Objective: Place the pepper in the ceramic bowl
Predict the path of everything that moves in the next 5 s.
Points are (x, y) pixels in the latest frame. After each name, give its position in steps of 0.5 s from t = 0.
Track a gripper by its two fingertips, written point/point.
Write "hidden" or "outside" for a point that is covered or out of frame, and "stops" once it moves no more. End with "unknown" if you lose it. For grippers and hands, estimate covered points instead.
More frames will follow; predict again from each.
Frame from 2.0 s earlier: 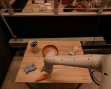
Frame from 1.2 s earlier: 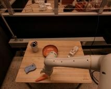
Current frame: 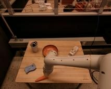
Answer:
robot's right gripper: (49, 78)/(44, 75) (51, 78)/(42, 73) (51, 78)/(43, 73) (50, 79)/(43, 75) (48, 78)/(45, 76) (51, 78)/(43, 74) (51, 76)/(45, 73) (53, 80)/(42, 75) (51, 79)/(44, 76) (51, 80)/(44, 76) (48, 78)/(47, 78)

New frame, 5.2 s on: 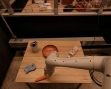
robot's right gripper: (49, 78)/(46, 77) (52, 79)/(43, 75) (52, 78)/(44, 74) (53, 78)/(43, 75) (50, 78)/(45, 76) (49, 77)/(47, 77) (52, 78)/(44, 75) (53, 77)/(44, 74) (53, 78)/(43, 75) (53, 78)/(43, 75) (50, 78)/(44, 76)

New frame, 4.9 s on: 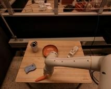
orange pepper: (42, 78) (43, 78) (43, 78) (43, 78) (43, 78) (43, 78) (43, 78) (43, 78) (44, 82) (45, 79) (47, 77)
robot's right gripper: (50, 78)/(44, 76) (49, 77)/(46, 76) (51, 77)/(45, 75) (53, 76)/(45, 74) (55, 76)/(45, 74) (55, 76)/(43, 74) (54, 77)/(42, 75) (51, 77)/(43, 76) (48, 77)/(47, 77) (49, 75)/(48, 75) (50, 73)/(49, 72)

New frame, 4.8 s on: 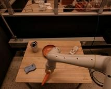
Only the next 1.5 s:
orange pepper: (46, 78) (47, 76) (47, 71) (48, 67)
robot's right gripper: (50, 74)/(49, 73) (50, 72)/(49, 72) (51, 67)/(50, 67) (51, 63)/(50, 63)

